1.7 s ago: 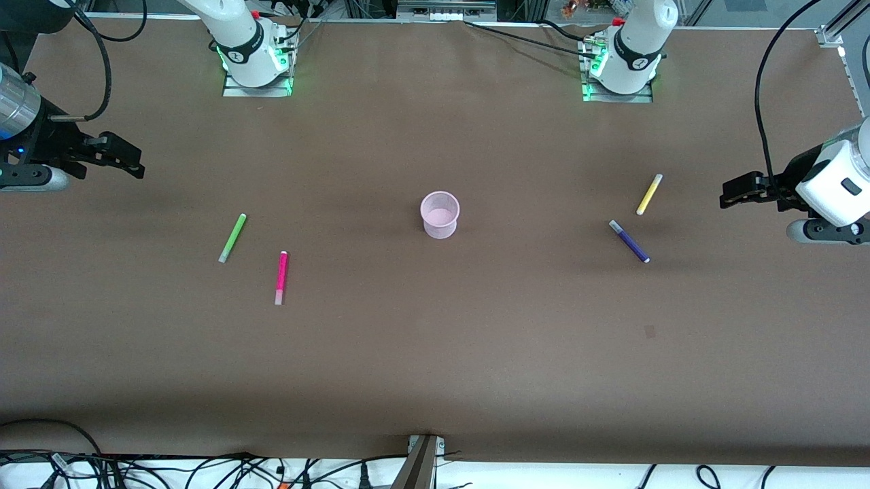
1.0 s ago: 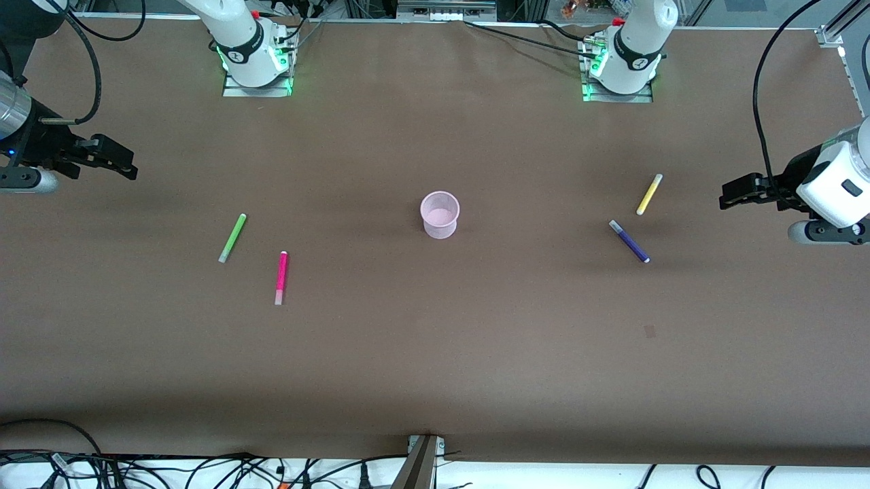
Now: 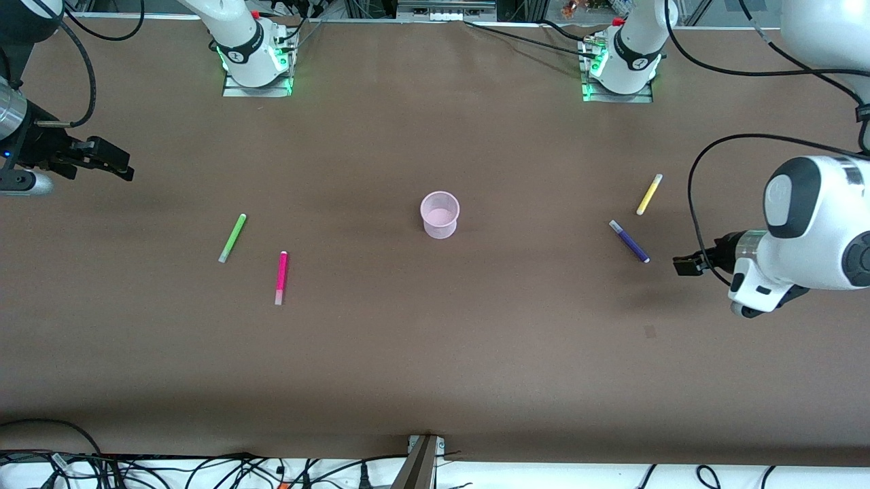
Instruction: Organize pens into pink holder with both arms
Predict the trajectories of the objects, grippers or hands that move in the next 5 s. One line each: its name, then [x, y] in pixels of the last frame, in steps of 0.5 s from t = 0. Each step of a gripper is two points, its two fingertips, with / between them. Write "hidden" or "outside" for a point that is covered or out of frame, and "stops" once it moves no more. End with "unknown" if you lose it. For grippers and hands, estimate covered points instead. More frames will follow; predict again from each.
blue pen: [629, 242] [629, 242] [629, 242] [629, 242] [630, 241] [633, 237] [623, 224] [545, 211] [475, 209] [457, 211] [452, 209]
robot's left gripper: [676, 260]/[714, 243] [655, 260]/[685, 239] [638, 258]/[664, 236] [631, 260]/[657, 239] [629, 258]/[646, 245] [636, 252]/[642, 247] [637, 243]/[644, 237] [546, 222]/[552, 215] [484, 221]/[489, 213] [462, 216]/[466, 209] [464, 216]/[469, 209]

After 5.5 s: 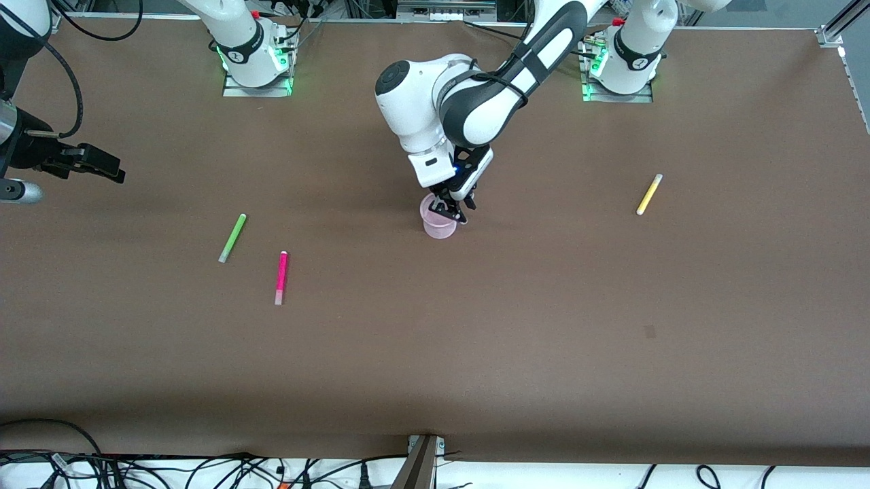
robot's left gripper: [462, 219]/[470, 208] [460, 234]/[479, 207] [532, 233]/[565, 200] [647, 221]/[694, 200] [731, 220]/[784, 214] [730, 216]/[781, 214] [725, 217]/[775, 216] stops

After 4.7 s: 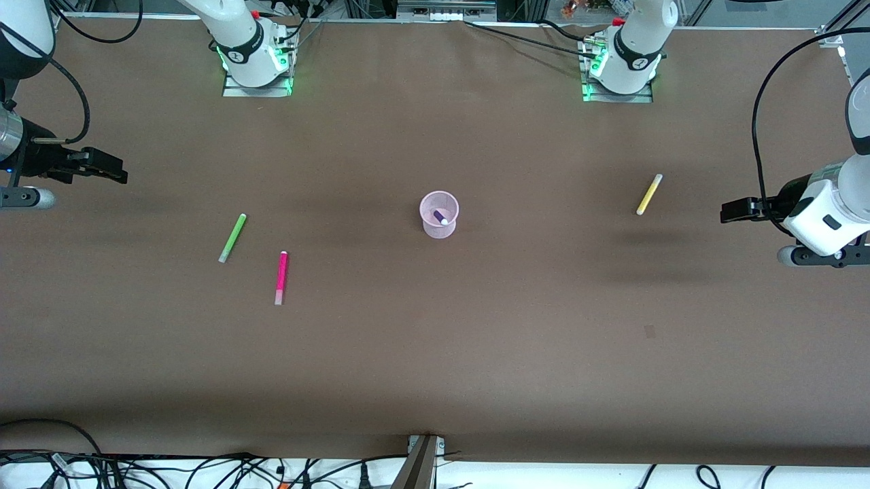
robot's right gripper: [74, 178]/[124, 179] [72, 180]/[122, 180] [88, 191]/[138, 188] [121, 203]/[168, 198] [122, 203]/[170, 198] [145, 204]/[191, 197] [173, 213]/[218, 206] [229, 233]/[268, 228] [262, 251]/[294, 249] [265, 257]/[291, 258] [271, 258]/[290, 259]

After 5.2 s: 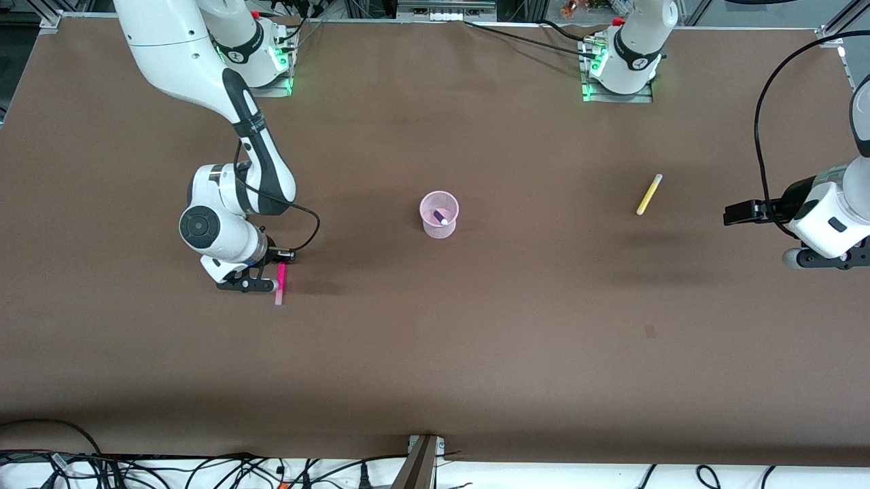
pink pen: [281, 277] [294, 271] [349, 244] [406, 218] [428, 212] [450, 207] [448, 207] [444, 207] stops
robot's right gripper: [274, 259]/[287, 260] [292, 254]/[298, 255] [359, 218]/[365, 221] [434, 190]/[438, 196] [465, 185]/[468, 192] [460, 191]/[463, 198] [453, 191]/[463, 212] [412, 203]/[433, 232] [315, 211]/[349, 231] [212, 186]/[256, 194] [171, 164]/[218, 167]

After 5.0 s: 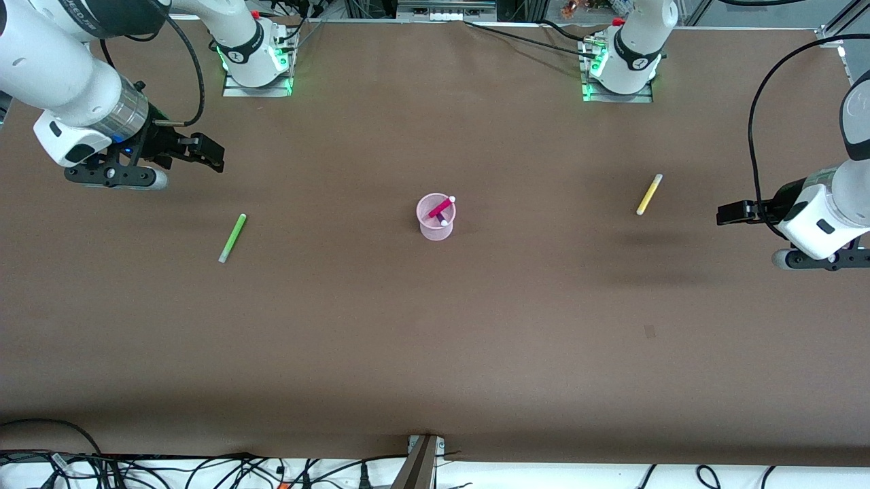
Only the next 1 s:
robot's right gripper: [171, 164]/[218, 167] [144, 172]/[193, 172] [136, 172]/[184, 172]

